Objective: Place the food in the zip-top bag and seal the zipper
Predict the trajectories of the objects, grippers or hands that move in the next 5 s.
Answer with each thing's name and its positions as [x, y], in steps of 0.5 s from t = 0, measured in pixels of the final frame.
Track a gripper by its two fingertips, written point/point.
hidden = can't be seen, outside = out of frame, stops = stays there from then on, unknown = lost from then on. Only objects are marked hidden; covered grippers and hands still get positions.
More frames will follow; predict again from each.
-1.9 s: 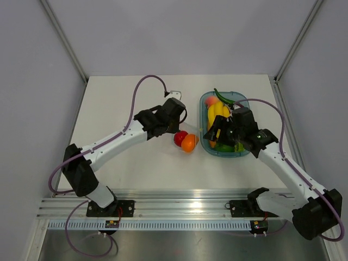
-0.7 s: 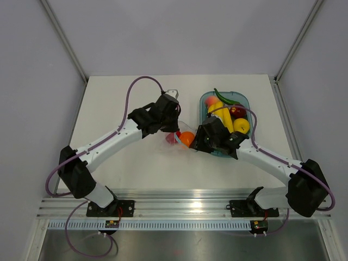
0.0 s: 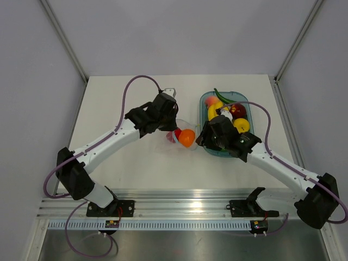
orange: [187, 138] [186, 136] [181, 140] [177, 149] [178, 149] [179, 148] [173, 147] stops
red pomegranate: [174, 135] [173, 134] [180, 137] [183, 141] [184, 141] [184, 140] [177, 137] stops
robot's left gripper: [176, 126]/[176, 126] [175, 124]/[175, 124] [171, 130]/[171, 130] [165, 131]/[175, 132] [170, 130]/[174, 131] [174, 130]/[174, 130] stops
robot's right gripper: [197, 141]/[206, 143] [193, 146]/[196, 147] [189, 132]/[189, 132] [190, 140]/[190, 140] [190, 140]/[190, 140] [192, 140]/[192, 140] [196, 133]/[208, 134] [231, 126]/[243, 132] [239, 128]/[247, 134] [245, 128]/[249, 131] [241, 127]/[245, 130]

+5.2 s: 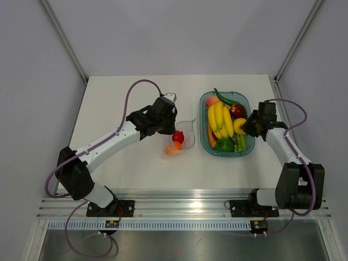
red pomegranate: [177, 138] [177, 138] [178, 138] [178, 138] [178, 138] [177, 138] [176, 136] [177, 133] [184, 141] [186, 142] [187, 142]
round yellow fruit: [241, 126] [241, 126] [241, 124] [231, 123] [198, 127] [185, 134] [184, 137] [184, 134] stops
robot's left gripper: [175, 130]/[175, 130] [175, 131]/[175, 131] [175, 131]/[175, 131] [175, 131]/[175, 131] [175, 131]/[175, 131] [175, 131]/[175, 131] [175, 131]/[175, 131] [174, 131]/[174, 131] [168, 112]/[183, 117] [174, 133]/[184, 143] [180, 139]/[186, 147]
robot's right gripper: [241, 128]/[244, 130] [243, 129]/[243, 129] [245, 128]/[245, 128] [237, 122]/[237, 122] [202, 129]/[202, 129] [186, 134]/[191, 134] [189, 130]/[200, 131] [195, 138]/[195, 138] [189, 134]/[189, 134] stops

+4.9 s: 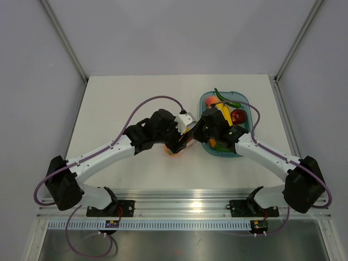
clear zip-top bag with blue zipper: [179, 137] [181, 139] [183, 140] [181, 143] [180, 144] [180, 144] [180, 145] [180, 145] stops
red pomegranate: [186, 142] [189, 144] [189, 145] [187, 149] [187, 150] [186, 150] [186, 151] [186, 151] [188, 152] stops
round yellow fruit: [182, 133] [185, 137] [184, 139] [183, 141] [182, 141] [182, 142] [182, 142] [182, 143] [183, 143] stops
robot's left gripper: [180, 137]/[186, 146] [184, 141]/[184, 141] [182, 147]/[182, 147] [177, 145]/[177, 145] [176, 147]/[176, 147] [175, 148]/[175, 148] [174, 149]/[174, 149] [173, 148]/[174, 150] [180, 127]/[183, 137] [195, 133]/[196, 140] [200, 138]/[200, 141]
robot's right gripper: [187, 134]/[187, 134] [187, 133]/[190, 135] [198, 124]/[208, 123] [203, 138]/[212, 131] [199, 143]/[206, 136] [197, 142]/[203, 134] [195, 140]/[199, 134] [197, 138]/[197, 138] [197, 140]/[197, 140] stops

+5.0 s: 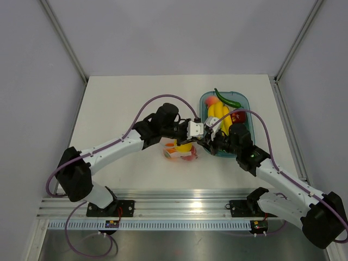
clear zip-top bag with blue zipper: [180, 147] [179, 147] [178, 148] [179, 147] [179, 145] [179, 143] [178, 143] [175, 118] [173, 123] [177, 128] [177, 128]
orange: [170, 151] [170, 151] [169, 151] [170, 151] [169, 148] [169, 146] [168, 147] [166, 127] [165, 122] [165, 126] [165, 126]
red pomegranate: [189, 153] [188, 152] [188, 152] [189, 151] [188, 149] [188, 147] [188, 147] [184, 122] [181, 117] stops
round yellow fruit: [183, 145] [183, 146] [183, 146] [183, 144] [182, 140] [182, 139] [181, 139] [176, 114] [179, 124] [179, 129] [179, 129]
robot's left gripper: [199, 137]/[200, 141] [200, 141]/[200, 141] [195, 140]/[195, 140] [182, 138]/[183, 138] [166, 136]/[166, 136] [157, 136]/[157, 136] [155, 136]/[156, 137] [154, 120]/[154, 120] [147, 112]/[154, 120] [143, 107]/[153, 114] [132, 118]/[149, 124]
robot's right gripper: [198, 141]/[198, 141] [198, 142]/[198, 142] [198, 141]/[198, 141] [202, 138]/[202, 138] [203, 135]/[203, 135] [203, 134]/[203, 134] [201, 134]/[201, 134] [190, 105]/[190, 105] [186, 122]/[194, 116] [205, 109]/[223, 106] [231, 123]/[251, 128]

